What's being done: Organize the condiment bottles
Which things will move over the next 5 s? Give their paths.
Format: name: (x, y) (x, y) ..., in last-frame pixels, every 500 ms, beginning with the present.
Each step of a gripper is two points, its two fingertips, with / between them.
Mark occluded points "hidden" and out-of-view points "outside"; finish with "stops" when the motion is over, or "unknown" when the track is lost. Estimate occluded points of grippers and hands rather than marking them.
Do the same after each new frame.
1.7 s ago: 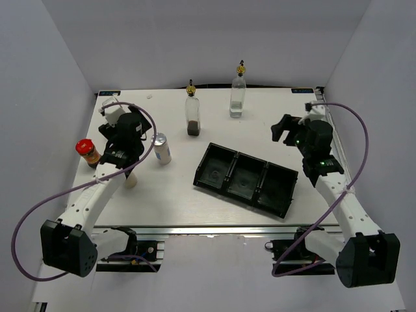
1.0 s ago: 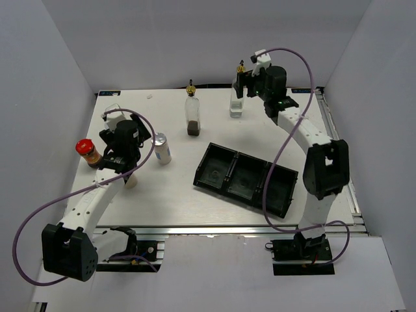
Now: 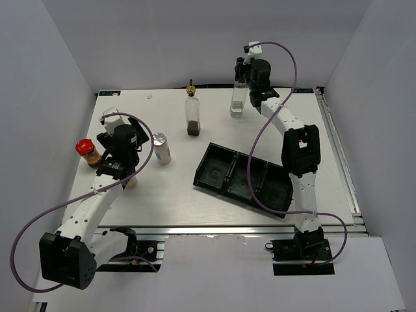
clear glass bottle with gold spout: (240, 93) (258, 97) (273, 125) (285, 153) (287, 156) (286, 162) (282, 166) stops
robot's right gripper: (236, 67)/(244, 66) (246, 67)/(254, 65) (283, 94)/(294, 93) (287, 123)/(297, 123) (292, 127)/(302, 128) (289, 135)/(299, 136) (286, 138)/(296, 139) (281, 133)/(300, 134) (264, 101)/(288, 93) (198, 103)/(216, 93) (181, 90)/(195, 83)

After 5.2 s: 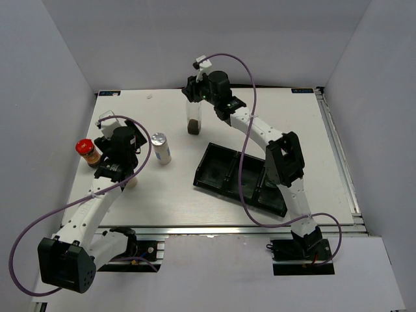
glass bottle with dark contents: (194, 111) (199, 114) (233, 154) (256, 173) (271, 174) (275, 171) (283, 180) (282, 180) stops
robot's left gripper: (114, 145)/(134, 132) (114, 145)/(134, 132) (113, 145)/(133, 132) (115, 145)/(135, 132) (117, 144)/(138, 132) (121, 144)/(142, 133) (124, 144)/(145, 133) (127, 144)/(147, 134) (133, 141)/(154, 132) (142, 144)/(162, 138) (144, 143)/(164, 136)
robot's right gripper: (183, 89)/(189, 86) (187, 91)/(194, 87) (221, 121)/(228, 115) (250, 150)/(259, 146) (267, 149)/(277, 147) (275, 149)/(285, 147) (280, 154)/(290, 152) (280, 155)/(291, 153) (275, 159)/(285, 157) (278, 157)/(288, 157) (276, 153)/(286, 152)

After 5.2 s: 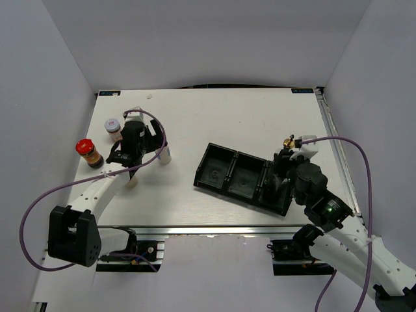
blue-label shaker with silver lid: (161, 149) (161, 149) (162, 148) (167, 145) (213, 136) (248, 166) stops
robot's left gripper: (144, 142)/(164, 136) (145, 142)/(166, 136) (148, 141)/(169, 136) (154, 134)/(169, 132) (208, 121)/(223, 125) (245, 146)/(259, 157) (248, 152)/(262, 161) (247, 145)/(265, 156) (240, 137)/(261, 149) (173, 116)/(199, 114) (98, 153)/(115, 135)
robot's right gripper: (275, 153)/(287, 153) (276, 156)/(299, 157) (287, 146)/(311, 148) (297, 150)/(322, 153) (315, 153)/(339, 163) (312, 155)/(336, 163) (315, 156)/(338, 164) (314, 156)/(338, 164) (315, 156)/(340, 164) (311, 157)/(336, 166) (307, 157)/(333, 165)

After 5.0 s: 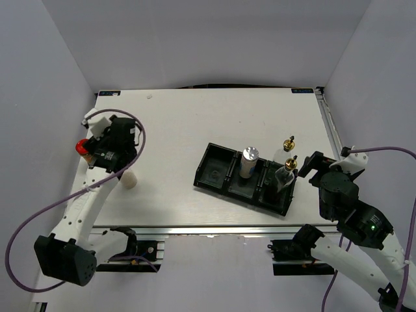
beige shaker with silver lid: (124, 172) (126, 171) (147, 162) (205, 146) (233, 167) (242, 175) stops
robot's left gripper: (100, 150)/(118, 133) (109, 166)/(124, 150) (129, 160)/(144, 149) (199, 131)/(218, 133) (234, 154)/(250, 163) (240, 159)/(256, 168) (236, 158)/(257, 168) (217, 138)/(241, 146) (128, 117)/(150, 105) (71, 152)/(84, 133) (71, 154)/(82, 136)
robot's right gripper: (307, 157)/(333, 165) (307, 156)/(333, 164) (306, 156)/(332, 164) (305, 156)/(330, 163) (305, 156)/(331, 163) (306, 156)/(331, 163) (305, 156)/(330, 163) (301, 156)/(326, 162) (293, 154)/(319, 156) (292, 151)/(318, 151) (303, 140)/(329, 140)

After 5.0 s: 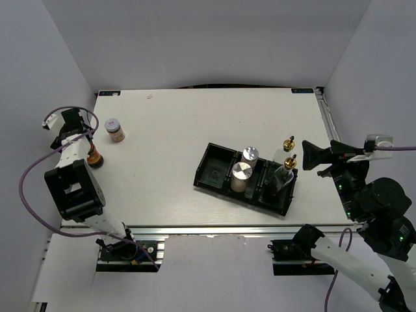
sauce jar with red lid: (89, 153) (96, 152) (148, 134) (201, 135) (216, 147) (216, 151) stops
small jar with white lid: (114, 130) (114, 130) (114, 130) (114, 130) (114, 130) (114, 130) (114, 130) hidden hidden (117, 132) (141, 140)
robot's left gripper: (72, 154)/(84, 136) (84, 152)/(95, 138) (122, 135)/(138, 125) (204, 120)/(222, 123) (212, 135)/(229, 139) (212, 139)/(231, 143) (204, 124)/(226, 128) (122, 126)/(142, 116) (106, 139)/(123, 128) (104, 131)/(116, 123) (145, 131)/(160, 125)
robot's right gripper: (303, 140)/(330, 139) (307, 138)/(334, 139) (330, 145)/(356, 154) (322, 146)/(349, 155) (321, 146)/(347, 155) (322, 147)/(349, 156) (323, 149)/(349, 157) (315, 149)/(342, 155) (313, 149)/(340, 155) (312, 149)/(340, 155) (315, 151)/(342, 158)

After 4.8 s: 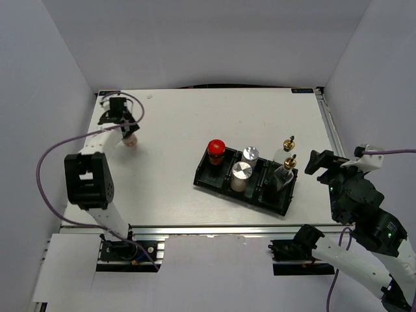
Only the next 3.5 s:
small jar with white lid: (127, 135) (170, 150) (213, 165) (215, 169) stops
robot's left gripper: (120, 136)/(134, 128) (188, 136)/(205, 136) (204, 157)/(220, 161) (207, 160)/(223, 164) (205, 159)/(225, 164) (186, 131)/(210, 133) (123, 125)/(144, 114) (115, 132)/(135, 120)
robot's right gripper: (313, 150)/(340, 157) (316, 151)/(343, 158) (316, 152)/(342, 159) (317, 152)/(343, 160) (317, 152)/(343, 160) (308, 144)/(334, 153) (298, 111)/(327, 119) (305, 91)/(331, 97)

